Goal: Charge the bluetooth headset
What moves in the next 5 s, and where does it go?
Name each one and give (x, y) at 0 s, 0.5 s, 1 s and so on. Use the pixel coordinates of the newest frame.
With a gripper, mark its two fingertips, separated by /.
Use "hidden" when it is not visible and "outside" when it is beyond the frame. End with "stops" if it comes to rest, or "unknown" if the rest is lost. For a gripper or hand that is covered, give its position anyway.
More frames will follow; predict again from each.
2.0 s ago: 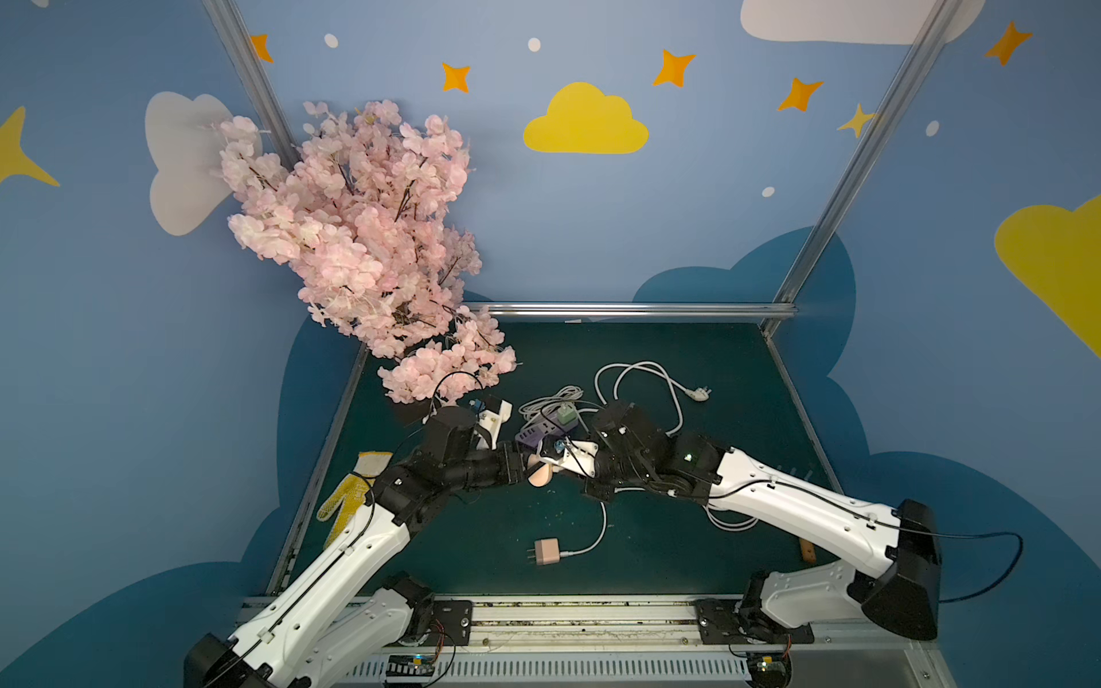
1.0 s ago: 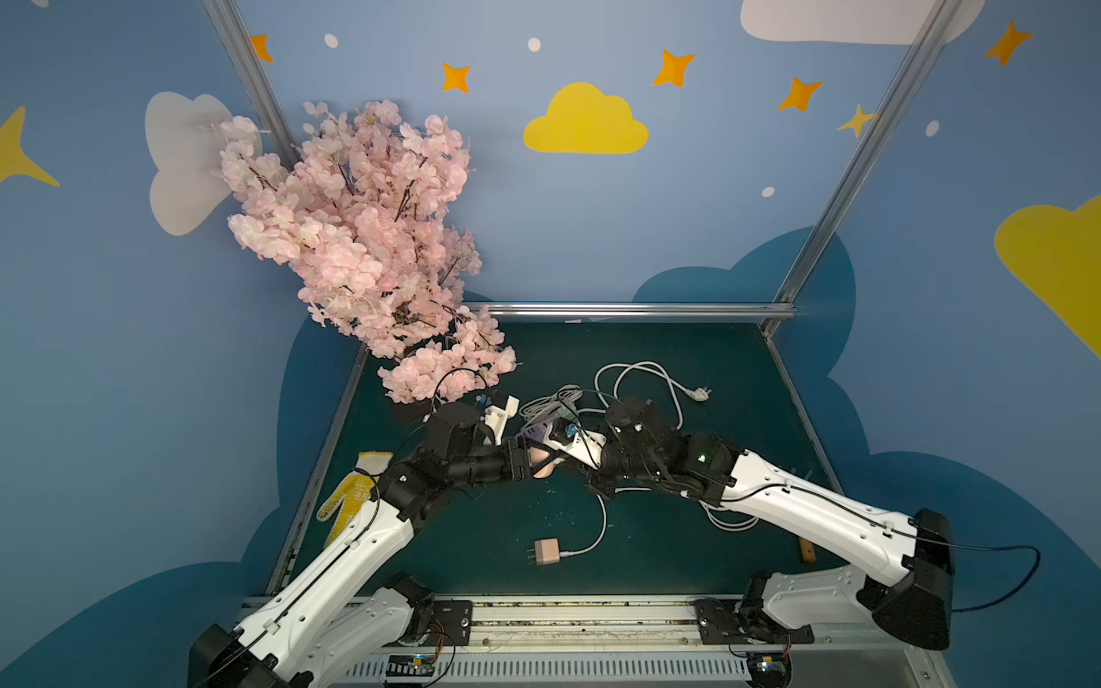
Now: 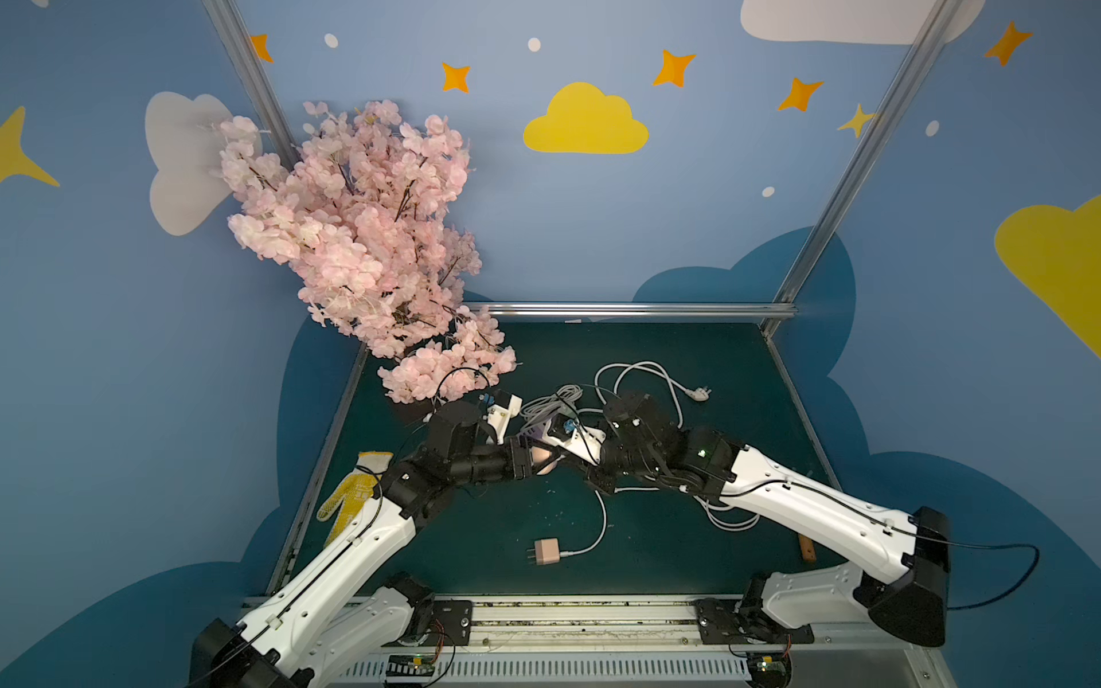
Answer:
pink oval headset case: (542, 459) (544, 461) (545, 465) (545, 468) (550, 468) (556, 471) (556, 477) (552, 478) (534, 477) (506, 490) (496, 501)
left gripper: (550, 451)/(550, 466) (553, 452)/(552, 467) (553, 454)/(552, 470) (554, 458)/(552, 473) (558, 458)/(556, 472) (564, 461)/(560, 475) (564, 467)/(560, 481) (560, 468)/(557, 482) (542, 466)/(537, 480) (514, 479)/(504, 492) (501, 482)/(489, 495)
right gripper: (559, 458)/(561, 466) (560, 459)/(562, 467) (560, 461)/(562, 470) (560, 465)/(562, 474) (569, 465)/(573, 476) (579, 468)/(587, 482) (575, 474)/(582, 488) (567, 477)/(575, 492) (582, 476)/(585, 492) (603, 472)/(603, 489) (607, 472)/(608, 490)

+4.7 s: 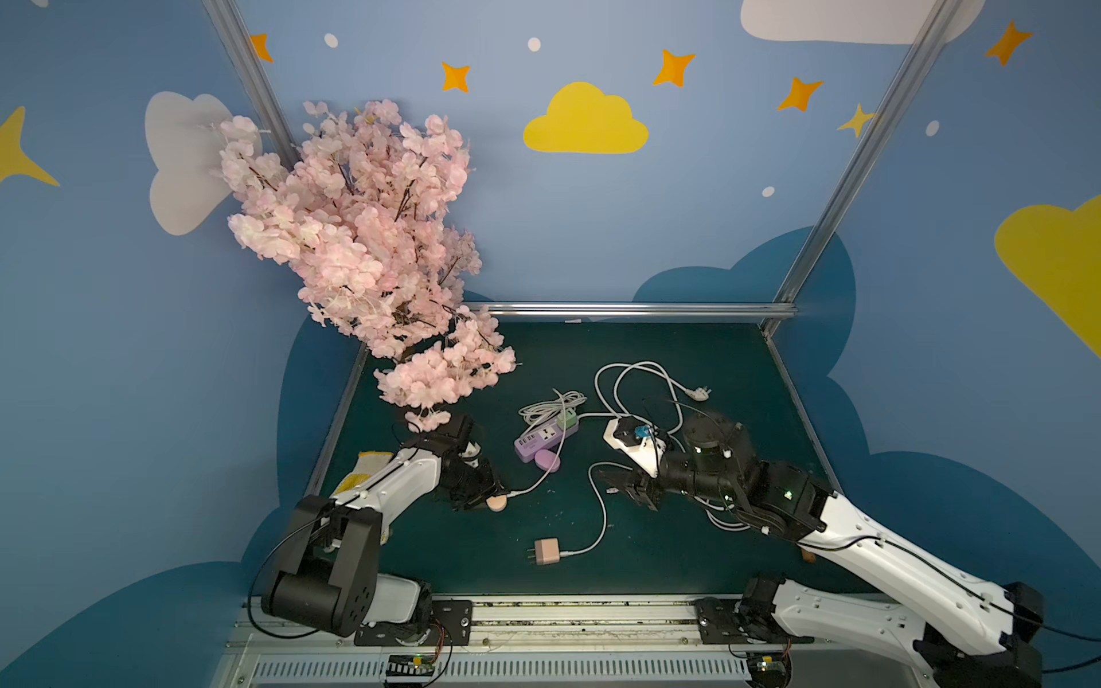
pink oval headset case: (495, 499) (496, 502) (497, 506) (497, 509) (498, 510) (499, 511) (499, 513) (506, 514) (512, 520) stops
left gripper: (504, 488)/(490, 501) (499, 477)/(488, 491) (494, 466)/(487, 482) (492, 462)/(487, 479) (498, 482)/(494, 498) (504, 502)/(501, 518) (511, 507)/(506, 525) (516, 506)/(511, 525) (521, 514)/(516, 534) (531, 515)/(527, 536) (504, 499)/(506, 521)
right gripper: (609, 471)/(609, 488) (607, 473)/(607, 490) (604, 474)/(605, 492) (599, 476)/(601, 494) (586, 479)/(587, 496) (573, 483)/(573, 499) (566, 482)/(566, 497) (566, 483)/(566, 499) (566, 483)/(566, 499) (566, 483)/(566, 499) (547, 508)/(552, 524)

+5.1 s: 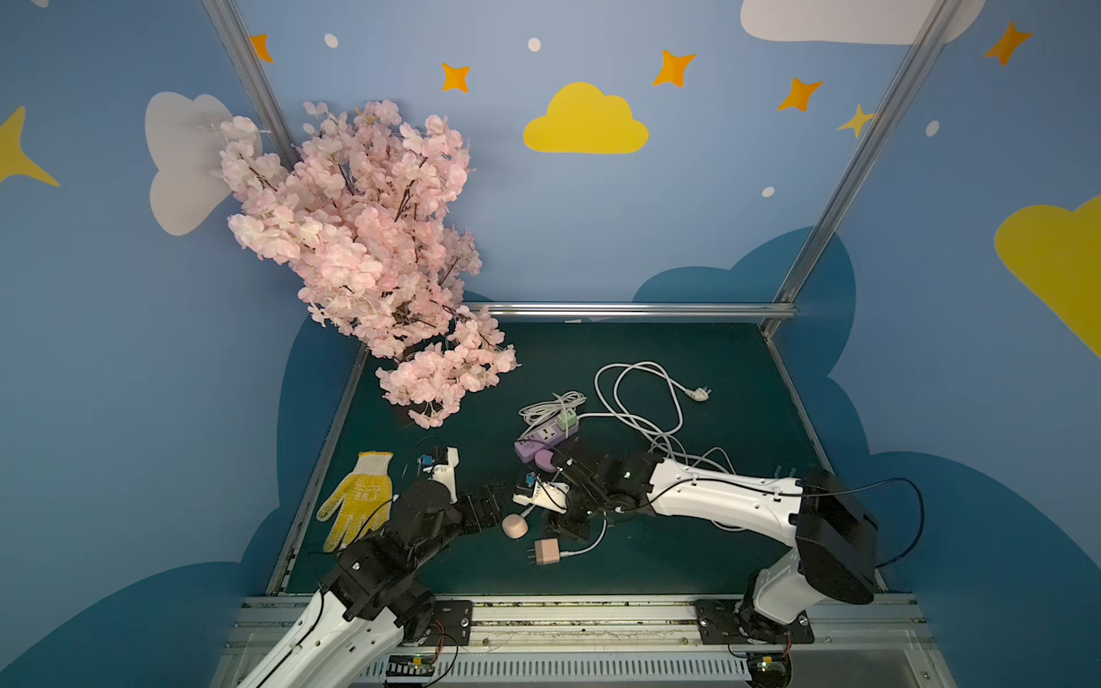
pink charger plug: (547, 550) (547, 559) (547, 559) (547, 559) (547, 559) (547, 559) (547, 559) (575, 516) (604, 472) (583, 490) (597, 447)
long white charger cable: (681, 483) (681, 483) (681, 483) (681, 483) (681, 483) (681, 483) (681, 483) (683, 479) (685, 475) (682, 467) (673, 448)
left gripper: (497, 495)/(501, 518) (458, 485)/(470, 506) (469, 482)/(479, 501) (481, 478)/(488, 496) (502, 480)/(507, 497) (509, 481)/(513, 498) (516, 482)/(518, 499) (536, 484)/(536, 500) (556, 487)/(554, 500) (572, 464)/(570, 478) (599, 434)/(594, 448)
right gripper: (542, 514)/(549, 530) (520, 544)/(528, 561) (545, 516)/(551, 531) (571, 489)/(573, 501) (604, 531)/(604, 549) (607, 528)/(607, 545) (611, 525)/(611, 542) (600, 480)/(601, 493) (589, 436)/(591, 444) (588, 403)/(590, 410) (595, 365)/(595, 372)

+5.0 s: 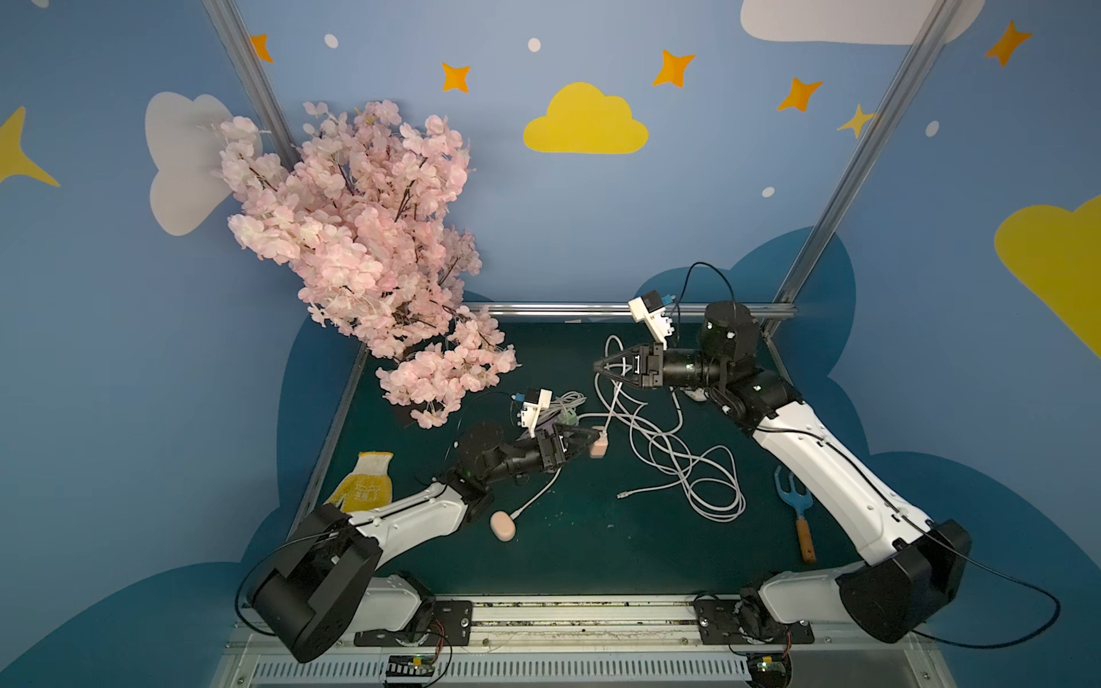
pink charger plug: (599, 444) (637, 404) (616, 404) (595, 404) (592, 416) (608, 422) (621, 408) (636, 401) (627, 411) (643, 409) (647, 387)
long white charger cable: (673, 447) (673, 433) (673, 431) (673, 429) (673, 428) (674, 428) (674, 428) (673, 423) (674, 420) stops
left gripper: (600, 432)/(595, 445) (614, 414)/(614, 436) (606, 407)/(608, 425) (598, 400)/(602, 413) (592, 399)/(597, 408) (595, 402)/(599, 411) (604, 406)/(604, 418) (628, 407)/(626, 421) (632, 400)/(630, 413) (632, 397)/(630, 407) (639, 388)/(639, 400)
right gripper: (595, 363)/(595, 370) (608, 328)/(608, 335) (623, 323)/(623, 330) (637, 318)/(637, 325) (643, 316)/(643, 323) (647, 316)/(647, 323) (644, 319)/(644, 326) (629, 310)/(629, 317) (635, 298)/(635, 305) (647, 299)/(647, 306) (647, 291)/(647, 298)

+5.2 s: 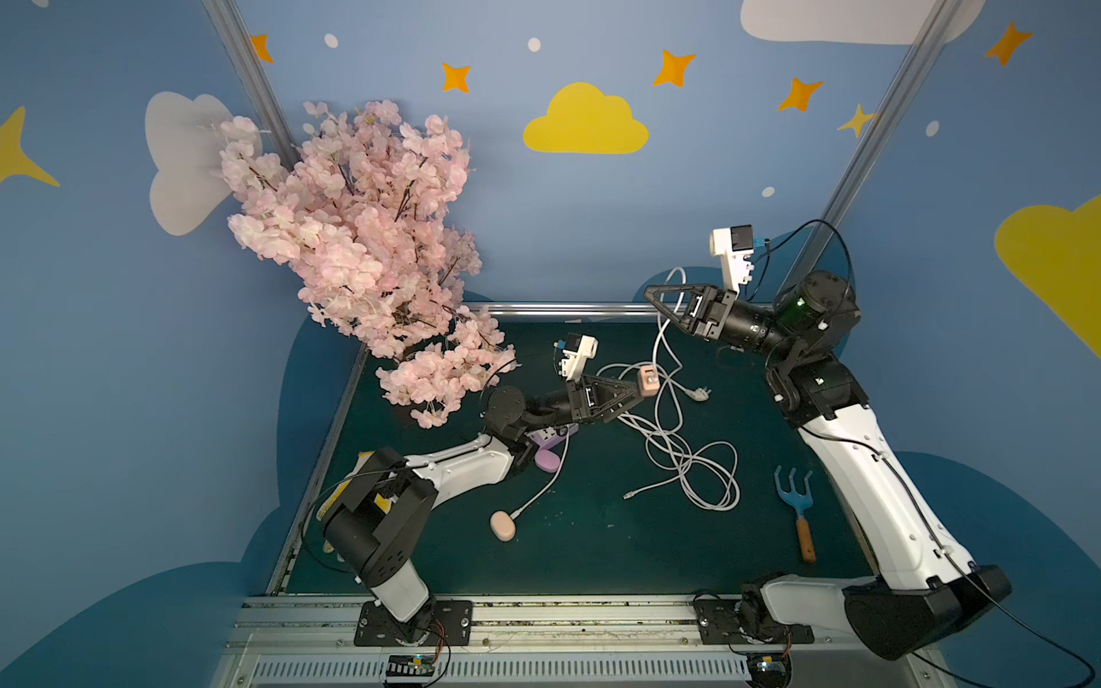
pink charger plug: (649, 380) (649, 387) (643, 387) (611, 397) (614, 397) (609, 401) (609, 401) (603, 395) (598, 388) (593, 387) (600, 379)
long white charger cable: (678, 415) (677, 414) (677, 413) (676, 418) (678, 418) (679, 420) (674, 427) (669, 438) stops
left gripper: (642, 385)/(642, 397) (643, 388)/(644, 401) (646, 392)/(646, 407) (621, 380)/(616, 402) (623, 382)/(616, 402) (620, 383)/(613, 404) (618, 384)/(612, 404) (612, 376)/(607, 397) (607, 369)/(601, 390) stops
right gripper: (647, 289)/(647, 296) (643, 285)/(643, 292) (640, 283)/(640, 290) (652, 299)/(652, 306) (667, 294)/(667, 301) (672, 297)/(672, 304) (649, 323)/(649, 330) (620, 376)/(620, 385) (607, 383)/(607, 391) stops

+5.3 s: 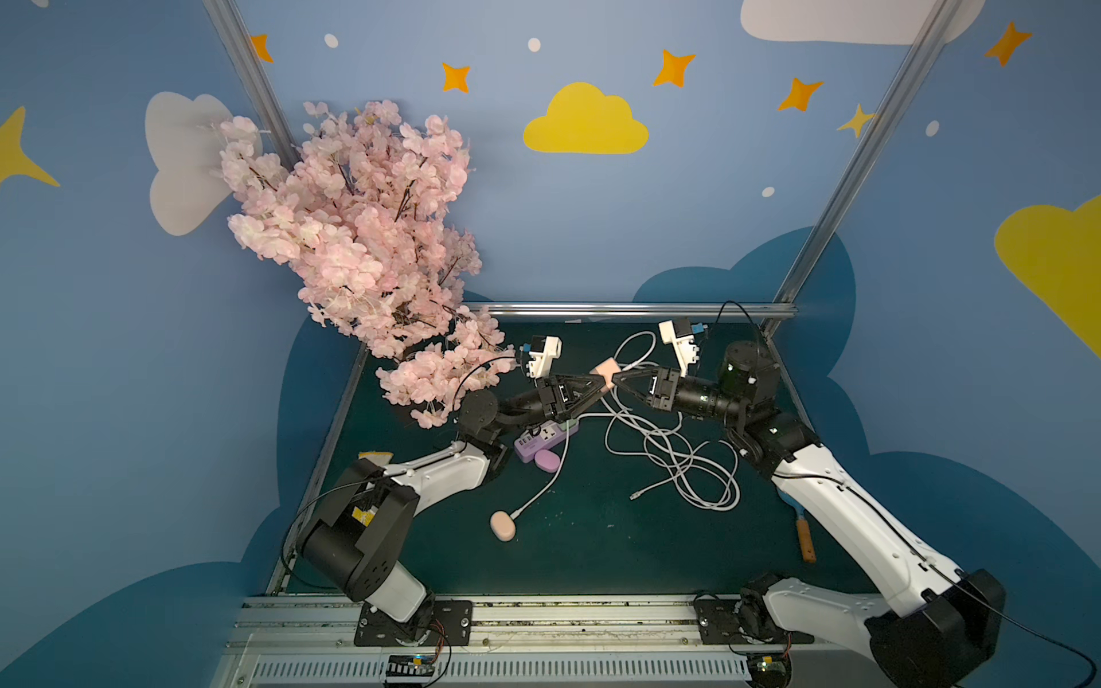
pink charger plug: (606, 373) (614, 369) (621, 368) (628, 371) (630, 377) (629, 382) (628, 380) (623, 382) (608, 388) (585, 397) hidden
long white charger cable: (669, 437) (670, 437) (671, 437) (672, 437) (673, 434) (670, 438) (672, 436) (672, 436) (670, 441) (670, 453) (671, 461)
left gripper: (602, 377)/(604, 387) (609, 372)/(610, 383) (616, 370)/(616, 382) (621, 371)/(621, 383) (623, 377)/(623, 389) (622, 382)/(622, 394) (620, 380)/(620, 392) (614, 381)/(614, 394) (596, 385)/(596, 400) (552, 408)/(549, 423) (520, 439)/(516, 452)
right gripper: (612, 373)/(612, 382) (621, 373)/(616, 385) (629, 370)/(621, 389) (638, 363)/(626, 391) (639, 355)/(630, 391) (636, 361)/(629, 398) (630, 365)/(621, 399) (621, 368)/(615, 400) (606, 377)/(602, 403) (577, 401)/(577, 416) (561, 418)/(566, 432)

